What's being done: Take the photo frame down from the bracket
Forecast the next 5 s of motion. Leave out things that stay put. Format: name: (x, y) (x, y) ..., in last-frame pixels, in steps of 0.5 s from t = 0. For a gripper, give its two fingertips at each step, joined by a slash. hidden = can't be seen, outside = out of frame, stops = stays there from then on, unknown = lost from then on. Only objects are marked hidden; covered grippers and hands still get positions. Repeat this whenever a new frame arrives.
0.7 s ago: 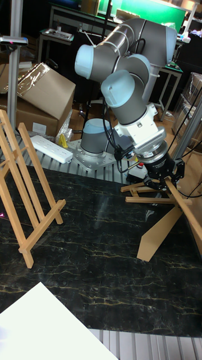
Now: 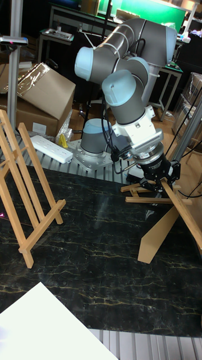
wooden photo frame: (187, 219) (187, 219) (188, 219) (186, 219) (181, 221) (179, 223) (179, 225) (177, 231) (176, 234) stops
black robot gripper: (165, 194)/(170, 192) (166, 193)/(171, 191) (167, 192)/(172, 190) (164, 194)/(169, 192) (155, 201)/(160, 199) (151, 204)/(156, 202) (149, 204)/(158, 199) (146, 202)/(165, 192) (144, 200)/(166, 188) (145, 196)/(161, 189) (146, 192)/(155, 190)

